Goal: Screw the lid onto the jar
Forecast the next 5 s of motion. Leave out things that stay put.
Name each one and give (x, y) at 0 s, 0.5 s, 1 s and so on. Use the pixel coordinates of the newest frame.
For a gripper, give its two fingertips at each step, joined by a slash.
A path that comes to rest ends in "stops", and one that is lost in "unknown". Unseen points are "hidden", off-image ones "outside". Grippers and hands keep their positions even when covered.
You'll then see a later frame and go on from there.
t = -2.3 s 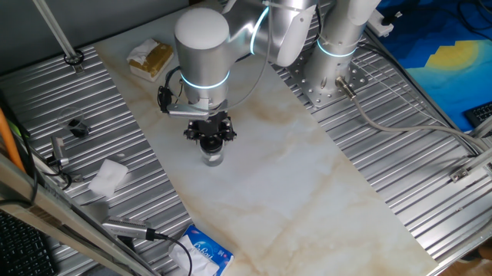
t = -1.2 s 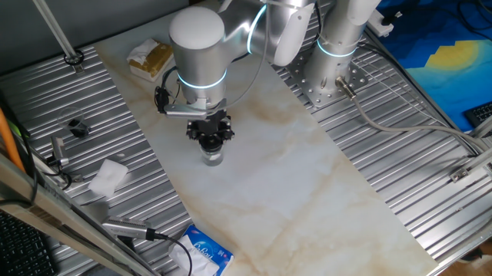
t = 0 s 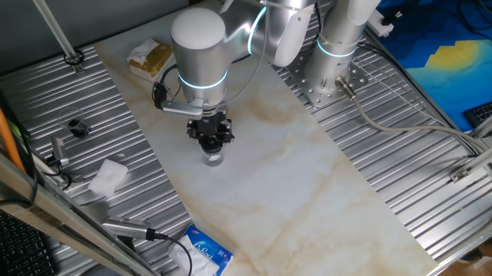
gripper: (222, 144)/(201, 141) (222, 145)/(202, 140) (221, 147)/(202, 139) (220, 148)/(203, 138) (219, 150)/(205, 136) (217, 151)/(207, 135) (214, 152)/(209, 134) (214, 151)/(210, 133) (214, 151)/(209, 133) (215, 152)/(208, 130) (215, 151)/(205, 123)

